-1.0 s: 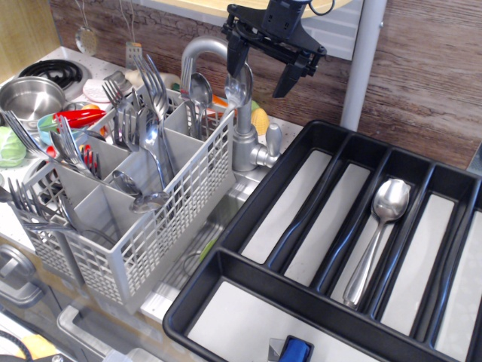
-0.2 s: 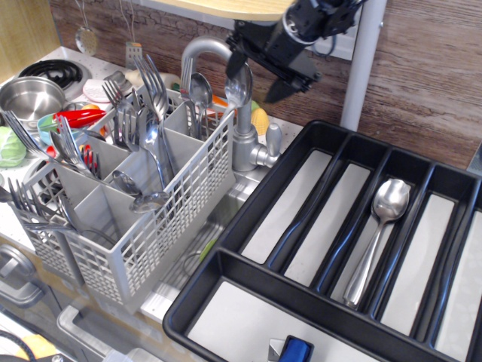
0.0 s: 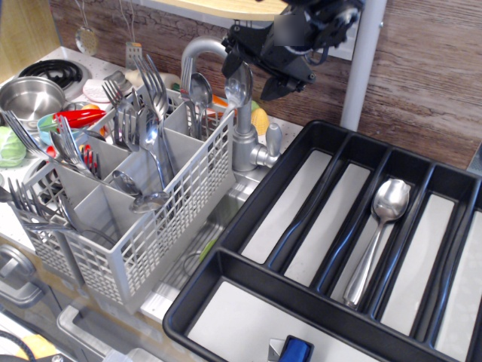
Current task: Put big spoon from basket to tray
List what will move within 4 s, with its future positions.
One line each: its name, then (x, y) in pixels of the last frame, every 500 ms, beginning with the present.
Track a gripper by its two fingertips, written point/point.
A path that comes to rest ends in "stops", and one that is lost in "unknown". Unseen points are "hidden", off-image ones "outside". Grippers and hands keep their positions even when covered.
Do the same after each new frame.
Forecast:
big silver spoon: (218, 121) (214, 123) (209, 124) (218, 96) (228, 67) (285, 80) (354, 142) (378, 171) (377, 196)
black robot gripper: (226, 76)/(264, 100) (220, 83)/(247, 98) (229, 97)/(239, 101) (253, 67)/(263, 73) (277, 37)/(288, 46) (334, 37)/(344, 47) (387, 90)/(400, 99) (408, 120)/(421, 127) (410, 146)/(423, 153)

